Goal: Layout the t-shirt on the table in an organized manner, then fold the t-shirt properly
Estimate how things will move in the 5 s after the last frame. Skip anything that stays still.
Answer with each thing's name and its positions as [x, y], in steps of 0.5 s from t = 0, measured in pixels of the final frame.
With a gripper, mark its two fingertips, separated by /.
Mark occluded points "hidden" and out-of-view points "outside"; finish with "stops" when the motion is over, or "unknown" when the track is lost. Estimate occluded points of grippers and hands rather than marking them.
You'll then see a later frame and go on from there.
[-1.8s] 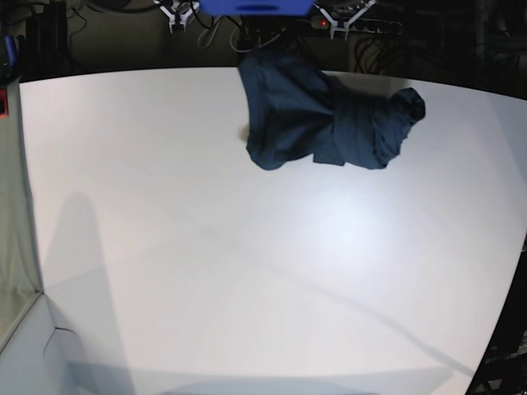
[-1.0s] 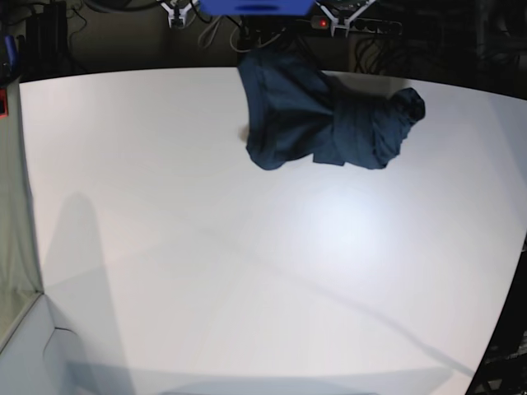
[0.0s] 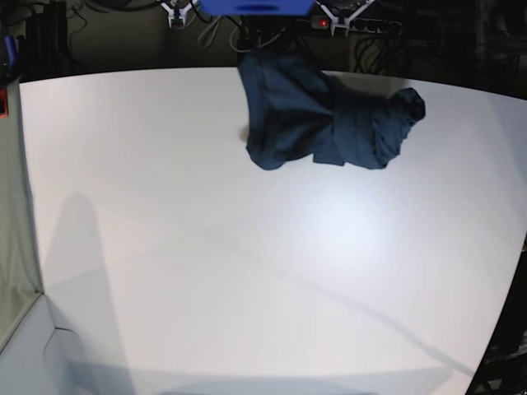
robot's left gripper: [332, 1]/[331, 1] [332, 1]/[331, 1] [331, 3]/[331, 3] [355, 20]/[354, 20] [373, 31]/[373, 31] [390, 55]/[390, 55] [399, 75]/[385, 74] [447, 91]/[410, 93] [392, 97]/[354, 96] [386, 130]/[347, 130] [391, 149]/[354, 153]
robot's right gripper: outside outside outside [161, 16]/[160, 17] [148, 59]/[147, 59] [148, 113]/[147, 113] [250, 117]/[238, 121] [302, 121]/[285, 129] [308, 122]/[292, 130] [303, 118]/[288, 126] [301, 116]/[285, 125]

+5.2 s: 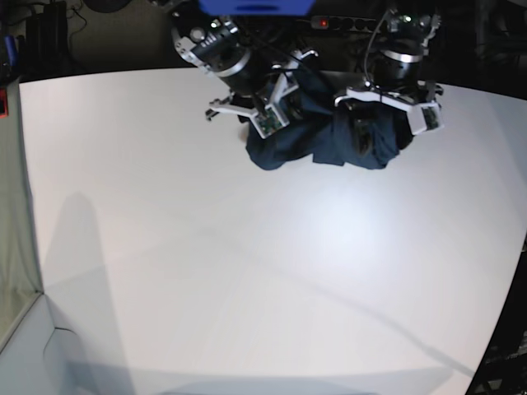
dark blue t-shirt: [321, 117] [321, 117] [321, 117] [334, 115] [354, 114] [364, 113] [367, 112] [369, 111] [369, 111] [367, 111] [352, 123]
robot's left gripper: [393, 151]/[357, 155] [378, 150]/[343, 156] [362, 153]/[361, 153] [397, 132]/[396, 132] [413, 124]/[412, 125] [428, 106]/[427, 107] [427, 101]/[426, 102] [427, 100]/[426, 101] [426, 100]/[426, 101] [426, 101]/[425, 101] [421, 105]/[420, 105]
robot's right gripper: [301, 117]/[285, 125] [299, 115]/[284, 123] [299, 115]/[284, 123] [302, 127]/[287, 135] [336, 121]/[320, 131] [326, 135]/[310, 145] [360, 141]/[344, 152] [380, 125]/[366, 136] [399, 112]/[368, 136] [405, 115]/[374, 140] [389, 133]/[388, 134]

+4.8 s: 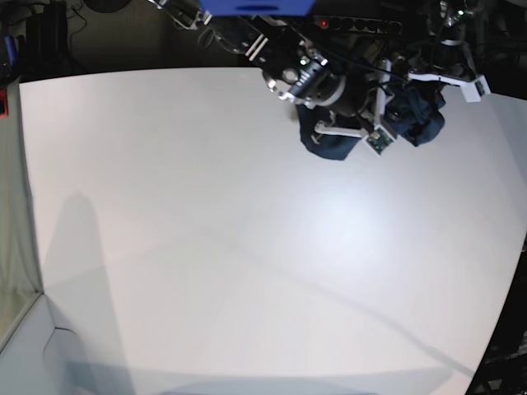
dark blue t-shirt: [366, 112] [332, 138] [298, 165] [292, 169] [292, 169] [292, 169] [292, 168] [287, 167] [289, 178] [284, 191] [272, 203]
robot's left gripper: [425, 104]/[425, 104] [419, 125]/[418, 125] [417, 168]/[417, 169] [357, 218]/[348, 222] [335, 221]/[320, 226] [336, 225]/[304, 228] [321, 224]/[289, 224] [303, 223]/[299, 223] [361, 237]/[357, 238] [392, 213]/[389, 214] [405, 212]/[402, 213]
robot's right gripper: [401, 119]/[393, 126] [340, 213]/[339, 213] [293, 220]/[292, 220] [294, 202]/[293, 202] [294, 200]/[293, 201] [291, 200]/[289, 200] [285, 198]/[284, 199] [278, 199]/[277, 199] [224, 227]/[222, 227] [151, 253]/[150, 253] [131, 274]/[130, 274]

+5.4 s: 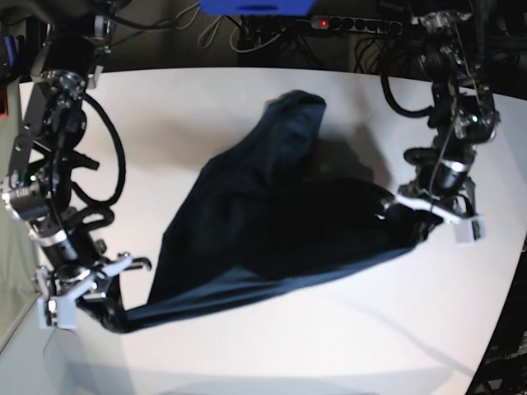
dark blue t-shirt: [265, 224] [286, 316] [275, 317] [263, 255] [251, 250] [228, 278] [256, 265] [293, 256] [301, 267] stops
robot's left gripper: [413, 245]/[410, 246] [424, 392]/[420, 393] [355, 284]/[351, 283] [316, 172]/[313, 171] [318, 218]/[315, 217] [339, 359]/[334, 357] [348, 323]/[344, 322] [338, 351]/[334, 351] [285, 356]/[275, 355] [342, 355]/[299, 355] [436, 241]/[395, 243]
robot's right gripper: [114, 329]/[113, 329] outside [72, 354]/[71, 353] [62, 265]/[61, 264] [13, 308]/[11, 307] outside outside [31, 375]/[31, 375] [52, 292]/[51, 292] [123, 272]/[117, 271] [231, 219]/[203, 225]

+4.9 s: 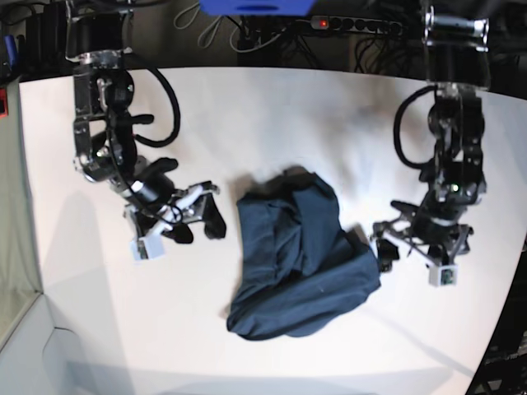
dark blue t-shirt: [298, 266] [298, 266] [298, 266] [289, 267] [265, 269] [242, 271] [228, 272] [227, 272] [226, 272] [228, 277] [235, 288]
robot's left gripper: [424, 261]/[383, 263] [452, 218]/[412, 222] [457, 198]/[417, 204] [459, 197]/[420, 204] [461, 199]/[421, 205] [463, 213]/[422, 219] [464, 228]/[422, 235] [412, 296]/[375, 308] [375, 283]/[338, 291] [352, 288]/[350, 288] [383, 380]/[382, 380]
robot's right gripper: [223, 233]/[195, 238] [256, 199]/[226, 212] [258, 195]/[229, 210] [262, 209]/[240, 220] [210, 271]/[209, 271] [84, 368]/[83, 367] [87, 348]/[59, 337] [162, 257]/[125, 255] [172, 220]/[134, 222] [174, 204]/[137, 206] [175, 204]/[137, 206]

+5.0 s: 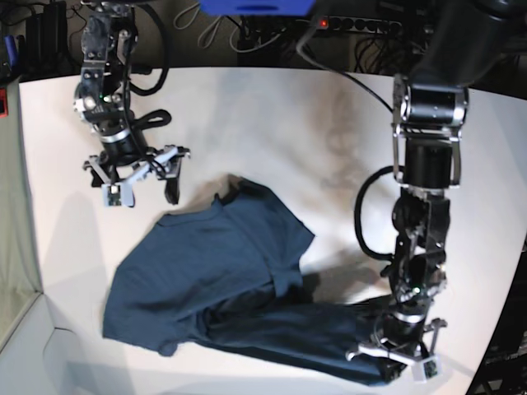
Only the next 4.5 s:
dark blue t-shirt: [235, 288] [243, 297] [254, 298] [258, 295] [259, 295] [259, 295] [259, 295] [258, 295] [235, 272] [235, 272]
robot's left gripper: [383, 380]/[382, 380] outside outside outside [417, 319]/[394, 320] [414, 269]/[392, 269] [433, 253]/[412, 257] [433, 251]/[411, 255] [408, 263]/[384, 265] [401, 248]/[380, 254]
robot's right gripper: [175, 204]/[137, 206] [213, 181]/[174, 189] [220, 179]/[179, 189] [242, 188]/[202, 199] [241, 178]/[202, 189] [253, 195]/[215, 203] [255, 205]/[220, 212] [192, 212]/[190, 212] [119, 188]/[117, 188] [122, 184]/[121, 184]

